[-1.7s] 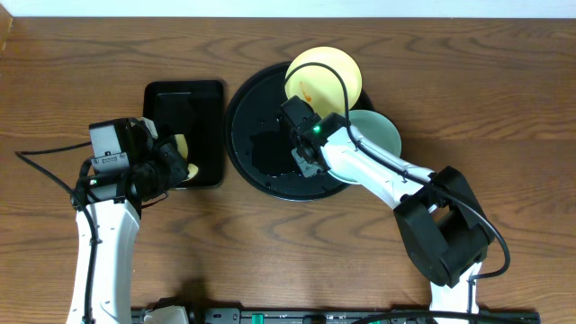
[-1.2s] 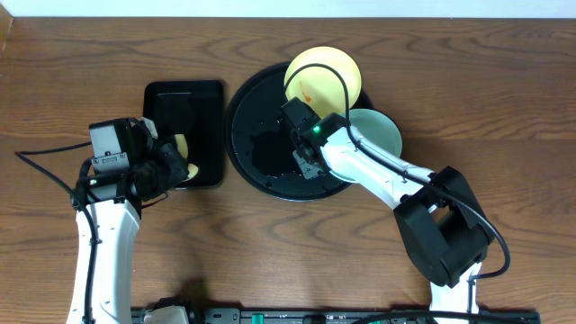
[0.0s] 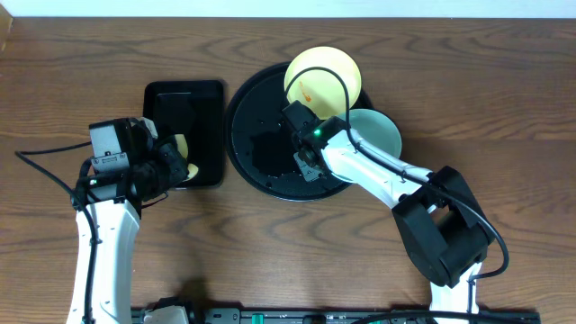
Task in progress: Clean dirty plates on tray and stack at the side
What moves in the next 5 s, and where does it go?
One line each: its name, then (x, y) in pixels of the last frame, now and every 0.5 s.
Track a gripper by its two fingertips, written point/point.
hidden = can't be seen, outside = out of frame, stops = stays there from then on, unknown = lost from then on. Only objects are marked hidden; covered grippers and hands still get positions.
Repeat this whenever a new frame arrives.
yellow plate: (323, 82) (323, 82) (323, 82) (322, 82) (320, 81) (315, 80) (305, 78) stops
pale green plate: (361, 147) (362, 146) (358, 143) (352, 139) (349, 138) (350, 131) stops
robot's right gripper: (323, 162)/(323, 162) (324, 162)/(324, 162) (321, 153)/(321, 153) (321, 163)/(321, 163) (317, 158)/(317, 158) (319, 153)/(319, 153) (323, 146)/(323, 146) (307, 150)/(313, 145) (314, 151)/(319, 148) (315, 156)/(318, 154) (319, 155)/(319, 155)

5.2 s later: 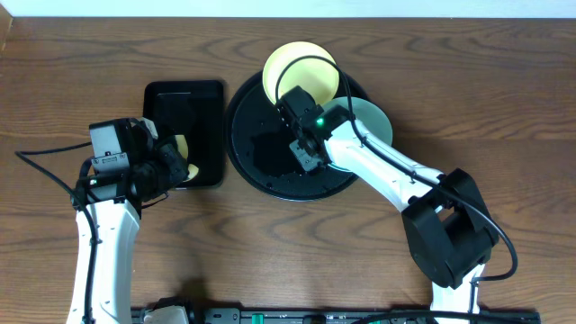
pale green plate: (353, 134) (357, 127) (354, 93) (347, 89) (350, 80) (421, 80) (471, 97) (479, 116) (485, 128) stops
yellow and green sponge: (183, 157) (183, 157) (183, 157) (190, 152) (215, 127) (200, 142) (191, 148) stops
robot's left gripper: (182, 165)/(186, 163) (182, 165)/(186, 163) (182, 165)/(186, 163) (194, 153)/(196, 152) (222, 133)/(224, 132) (202, 149)/(204, 148) (190, 156)/(192, 155) stops
robot's right gripper: (317, 148)/(317, 148) (322, 139)/(322, 139) (313, 113)/(313, 113) (343, 85)/(343, 85) (347, 77)/(347, 77) (396, 70)/(396, 70) (441, 79)/(441, 79) (455, 111)/(460, 111) (420, 112)/(445, 114) (399, 119)/(419, 122) (376, 125)/(394, 123)

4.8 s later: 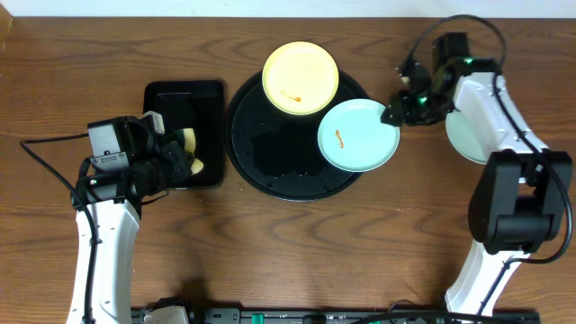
light blue plate: (358, 135) (357, 135) (351, 140) (342, 143) (321, 145) (315, 151) (316, 155) stops
yellow and green sponge: (189, 150) (189, 150) (189, 150) (188, 149) (197, 141) (261, 131) (288, 144) (306, 154) (308, 158) (314, 161) (313, 162)
robot's left gripper: (190, 158)/(192, 157) (190, 158)/(192, 157) (190, 158)/(192, 157) (189, 158)/(191, 157) (198, 147)/(200, 147) (258, 136)/(261, 136) (290, 153)/(293, 153) (303, 160)/(305, 161) (302, 168)/(305, 168) (309, 168)/(312, 168) (310, 173)/(312, 173)
robot's right gripper: (381, 120)/(399, 120) (385, 132)/(403, 130) (388, 141)/(388, 141) (379, 124)/(379, 124) (358, 133)/(358, 133) (354, 143)/(354, 143) (353, 151)/(353, 151) stops

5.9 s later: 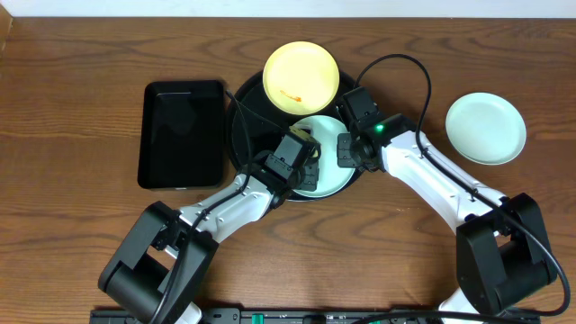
yellow and green sponge: (311, 163) (310, 162) (308, 160) (302, 155) (296, 143) (283, 141) (282, 153) (294, 166) (305, 175) (310, 185) (307, 183)
robot's left gripper: (307, 167)/(309, 167) (304, 165)/(306, 165) (304, 158)/(306, 158) (295, 149)/(298, 150) (296, 137)/(298, 137) (274, 101)/(276, 102) (272, 149)/(274, 149) (290, 168)/(292, 168) (304, 189)/(306, 187) (311, 193)/(313, 191) (308, 188)/(309, 186)

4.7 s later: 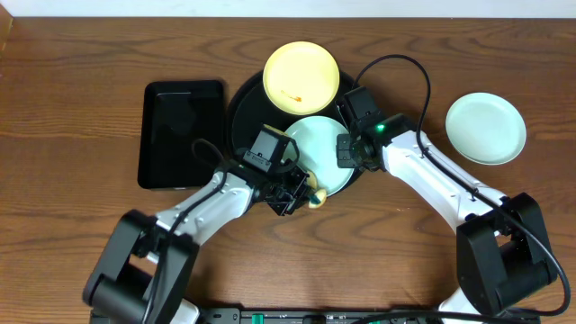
light blue plate: (316, 157) (316, 157) (316, 157) (316, 157) (316, 157) (316, 157) (316, 157) (316, 157) (315, 157) (315, 157) (325, 129)
yellow and green sponge: (312, 189) (304, 179) (305, 176) (309, 174) (314, 172) (318, 170) (314, 177) (310, 172) (302, 141) (299, 128) (250, 143)
robot's left gripper: (315, 196)/(316, 194) (306, 185)/(307, 183) (306, 182)/(307, 180) (295, 173)/(296, 171) (295, 126)/(296, 125) (321, 178)/(322, 177) (318, 188)/(319, 187) (313, 184)/(315, 182) (302, 151)/(303, 149) (306, 133)/(307, 132) (247, 150)/(249, 149)
robot's right gripper: (354, 155)/(354, 155) (354, 155)/(354, 155) (354, 155)/(354, 155) (354, 155)/(354, 155) (354, 155)/(354, 155) (354, 155)/(354, 155) (354, 155)/(354, 155) (354, 155)/(354, 155) (354, 155)/(354, 155) (354, 155)/(354, 155) (369, 118)/(369, 118)

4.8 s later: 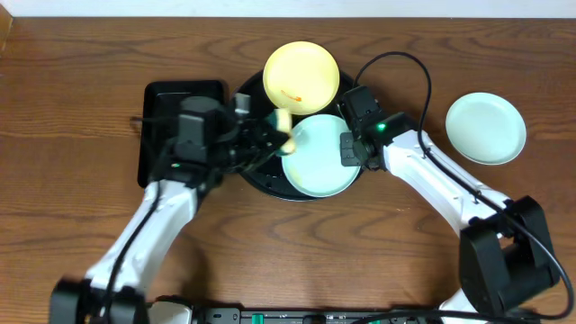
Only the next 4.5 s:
light blue plate: (320, 156) (331, 90) (321, 88) (314, 92) (395, 96) (472, 115) (487, 128) stops
yellow and green sponge: (282, 131) (202, 159) (193, 171) (188, 176) stops
robot's left gripper: (284, 140)/(285, 138) (201, 167)/(203, 166) (190, 180)/(192, 178) (188, 183)/(190, 182) (189, 185)/(191, 183) stops
robot's right gripper: (362, 150)/(362, 150) (373, 86)/(373, 86) (346, 97)/(346, 97) (340, 100)/(340, 100) (439, 96)/(439, 96) (529, 144)/(529, 144) (484, 126)/(505, 145) (374, 42)/(416, 34) (323, 64)/(349, 49) (323, 69)/(332, 63)

